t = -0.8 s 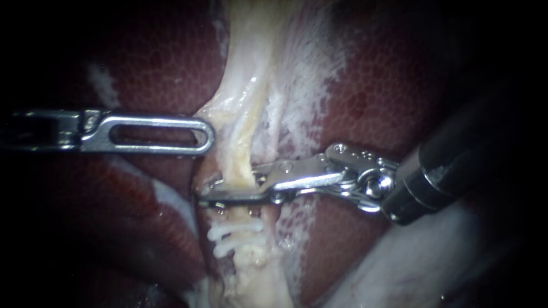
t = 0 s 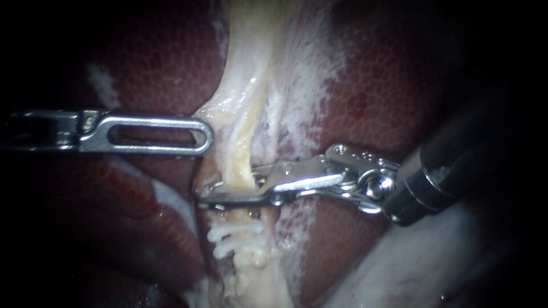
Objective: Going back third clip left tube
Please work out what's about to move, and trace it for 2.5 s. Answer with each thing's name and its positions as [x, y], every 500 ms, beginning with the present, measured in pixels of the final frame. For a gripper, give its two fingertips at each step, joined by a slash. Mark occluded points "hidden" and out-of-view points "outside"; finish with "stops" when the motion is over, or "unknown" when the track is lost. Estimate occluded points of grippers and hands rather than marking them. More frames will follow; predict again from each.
right gripper: [206, 189]/[197, 203] [211, 178]/[207, 223] [218, 174]/[218, 224] [258, 160]/[259, 213] [298, 146]/[301, 201] [338, 132]/[342, 190]

